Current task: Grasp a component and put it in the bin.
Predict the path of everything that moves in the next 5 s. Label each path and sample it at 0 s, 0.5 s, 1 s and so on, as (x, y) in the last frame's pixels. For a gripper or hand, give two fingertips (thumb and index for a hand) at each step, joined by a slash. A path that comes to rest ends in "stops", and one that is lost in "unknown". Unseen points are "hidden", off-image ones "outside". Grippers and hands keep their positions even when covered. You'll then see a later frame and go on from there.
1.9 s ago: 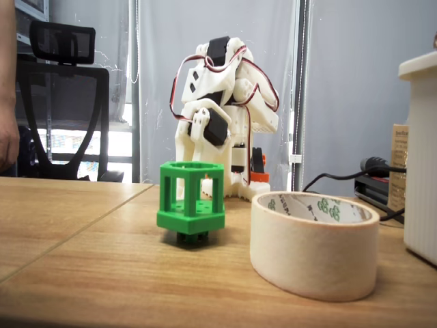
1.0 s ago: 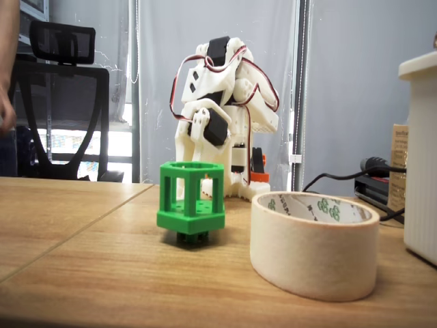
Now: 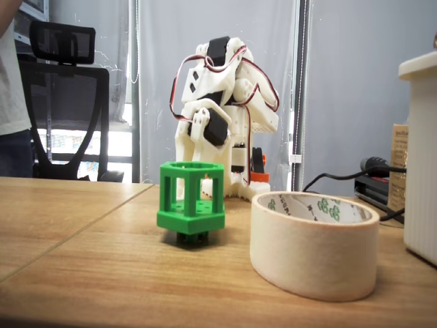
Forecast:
white robot gripper: (180, 199)/(187, 200) (163, 121)/(167, 123) (168, 107)/(177, 106) (171, 107)/(189, 105) (158, 115)/(181, 113) (150, 117)/(161, 116) (157, 130)/(164, 130) (171, 152)/(181, 152) (185, 175)/(199, 174) (189, 190)/(201, 191) (190, 195)/(198, 197)

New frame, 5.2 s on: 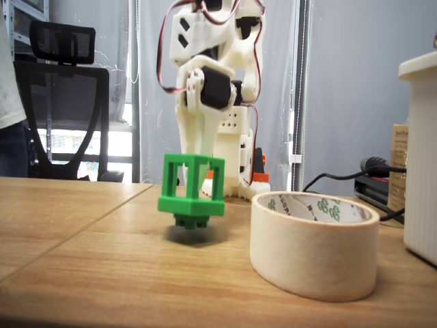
green hexagonal plastic component: (192, 191) (182, 107) (280, 83) (306, 149) (307, 186) (316, 219) (314, 221) stops
white robot gripper: (189, 193)/(196, 195) (183, 107)/(193, 111) (264, 92)/(281, 91) (272, 158)/(295, 156) (272, 180)/(296, 177) (270, 170)/(296, 165) (262, 119)/(282, 111) (233, 63)/(245, 56) (148, 43)/(152, 44) (132, 115)/(136, 117) (146, 177)/(150, 179)

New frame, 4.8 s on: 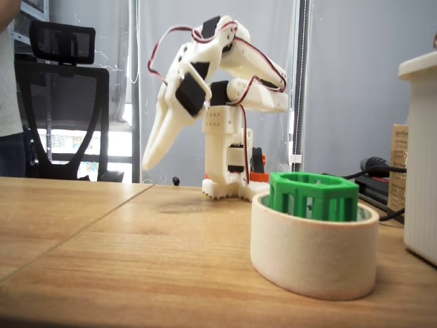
white robot gripper: (144, 169)/(147, 170) (150, 190)/(155, 191) (163, 197)/(169, 198) (168, 198)/(173, 200) stops
human hand: outside outside outside outside outside (1, 135)/(7, 146) (19, 160)/(28, 171) (38, 184)/(50, 196) (64, 178)/(70, 183) outside outside

